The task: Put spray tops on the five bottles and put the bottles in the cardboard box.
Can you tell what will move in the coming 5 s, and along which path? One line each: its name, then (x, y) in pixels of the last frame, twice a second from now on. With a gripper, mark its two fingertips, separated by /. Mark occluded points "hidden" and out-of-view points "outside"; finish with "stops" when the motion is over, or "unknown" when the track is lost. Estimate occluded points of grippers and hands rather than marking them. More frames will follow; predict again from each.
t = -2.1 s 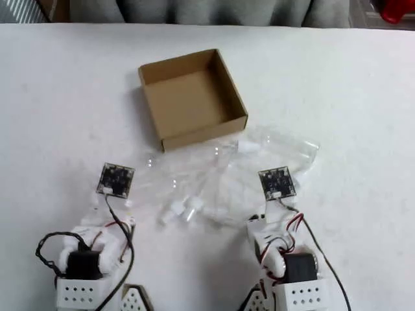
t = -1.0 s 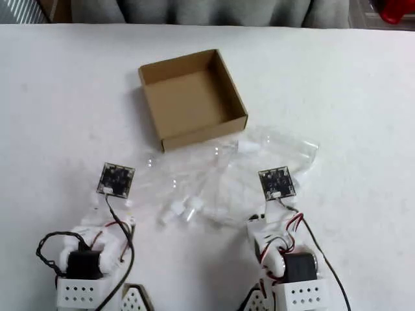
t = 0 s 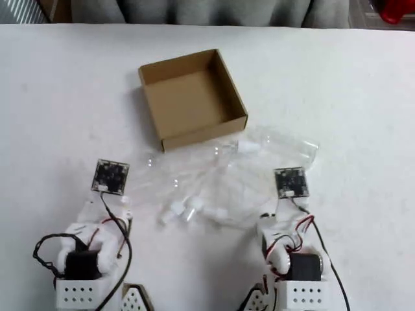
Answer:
clear plastic bottle: (131, 177) (131, 177) (131, 177) (131, 177) (131, 177) (131, 177) (131, 177) (131, 177) (126, 175) (112, 169) (112, 168)
clear plastic bottle: (154, 189) (154, 189) (154, 189) (154, 189) (154, 189) (155, 191) (157, 195) stops
left gripper: (112, 184)/(120, 186) (108, 183)/(115, 188) (114, 180)/(122, 190) (121, 176)/(129, 192) (128, 170)/(137, 189) (132, 160)/(144, 182) (134, 161)/(147, 189) (135, 161)/(149, 185) (128, 160)/(143, 176) (106, 148)/(126, 162) (106, 154)/(133, 151)

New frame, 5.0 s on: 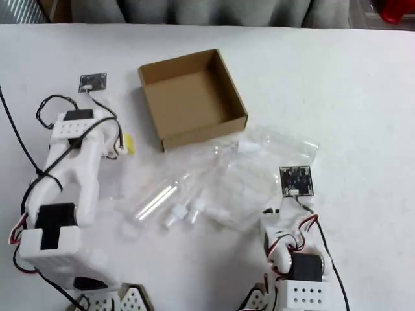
clear plastic bottle: (112, 168) (117, 167) (124, 165) (124, 165) (124, 165) (120, 165) (117, 165) (112, 166) (109, 167) stops
left gripper: (106, 154)/(133, 151) (105, 151)/(150, 158) (108, 149)/(151, 164) (113, 145)/(158, 154) (113, 151)/(155, 158) (116, 156)/(149, 162) (116, 157)/(145, 162) (110, 156)/(139, 161) (106, 155)/(136, 160) stops
right gripper: (292, 189)/(285, 190) (292, 189)/(285, 190) (292, 189)/(285, 190) (292, 189)/(285, 190) (292, 189)/(285, 190) (292, 189)/(285, 190) (296, 189)/(288, 190) (293, 186)/(285, 190) (260, 191)/(254, 199) (219, 199)/(215, 212) (218, 201)/(215, 222)

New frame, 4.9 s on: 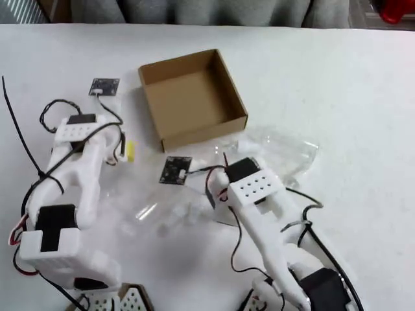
clear plastic bottle: (106, 167) (106, 167) (107, 167) (109, 167) (108, 167) (101, 165) (93, 164) stops
white spray top: (222, 215) (219, 216) (212, 231) (193, 297) (197, 303) (197, 303) hidden hidden hidden (197, 303) (197, 303)
left gripper: (104, 155)/(134, 159) (104, 155)/(134, 159) (104, 155)/(134, 159) (107, 155)/(137, 160) (105, 155)/(135, 159) (96, 155)/(126, 154) (84, 156)/(114, 152) stops
right gripper: (219, 201)/(217, 222) (214, 202)/(209, 221) (215, 204)/(209, 217) (215, 209)/(209, 222) (211, 225)/(204, 242) (211, 246)/(210, 267) (220, 281)/(227, 297) (203, 296)/(206, 308) (198, 300)/(201, 310) (199, 284)/(204, 302) (202, 284)/(211, 301)

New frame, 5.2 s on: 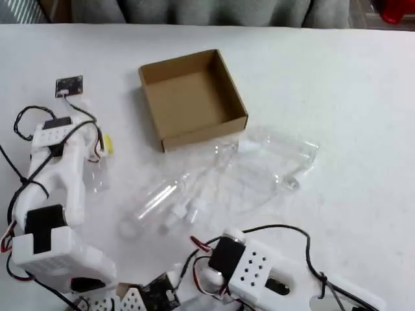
clear plastic bottle: (93, 164) (91, 159) (91, 159) (102, 161) (116, 159) stops
white spray top: (197, 303) (197, 303) (200, 303) (207, 301) (207, 301) (207, 301) (207, 301) (207, 301) (207, 301) (210, 296) (214, 287)
left gripper: (84, 155)/(113, 150) (82, 151)/(112, 146) (82, 152)/(112, 148) (89, 151)/(126, 151) (85, 144)/(134, 148) (136, 199)/(160, 223) (187, 254)/(185, 297) (195, 269)/(192, 306) (199, 277)/(198, 310) (200, 276)/(201, 308) (203, 277)/(204, 298)
right gripper: (204, 285)/(213, 302) (201, 277)/(205, 296) (222, 224)/(216, 245) (293, 197)/(278, 211) (328, 200)/(313, 207) (353, 197)/(337, 202) (378, 195)/(362, 198) (386, 190)/(371, 191) (391, 187)/(376, 187) stops

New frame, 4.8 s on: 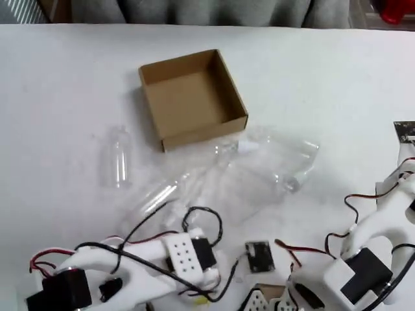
white spray top: (213, 290) (216, 281) (219, 272) (223, 252) (225, 235) stops
left gripper: (202, 280)/(203, 304) (205, 271)/(205, 288) (207, 263)/(207, 272) (215, 245)/(218, 260) (213, 227)/(221, 249) (175, 205)/(193, 228) (119, 189)/(149, 206) (91, 191)/(120, 196) (73, 192)/(102, 189) (73, 190)/(101, 185) (73, 189)/(101, 184)
right gripper: (391, 187)/(376, 187) (390, 187)/(375, 188) (389, 187)/(374, 188) (393, 187)/(378, 187) (396, 187)/(381, 187) (384, 170)/(368, 171) (345, 137)/(325, 141) (288, 118)/(266, 124) (250, 108)/(229, 114) (247, 111)/(229, 115) (248, 111)/(232, 115)

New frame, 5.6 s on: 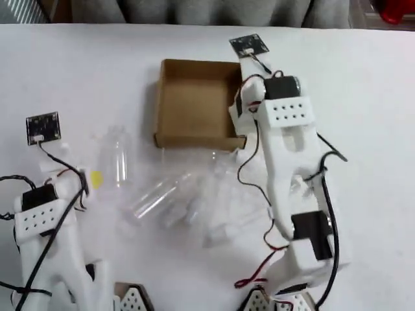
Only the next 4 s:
left gripper: (73, 189)/(101, 183) (73, 189)/(101, 183) (73, 189)/(101, 183) (73, 189)/(101, 183) (78, 189)/(107, 183) (80, 187)/(109, 181) (84, 186)/(112, 181) stops
right gripper: (250, 112)/(237, 116) (241, 165)/(232, 177) (233, 217)/(228, 238) (226, 235)/(224, 256) (217, 238)/(215, 259) (218, 243)/(220, 268) (218, 238)/(222, 261) (219, 233)/(223, 257) (219, 232)/(223, 255)

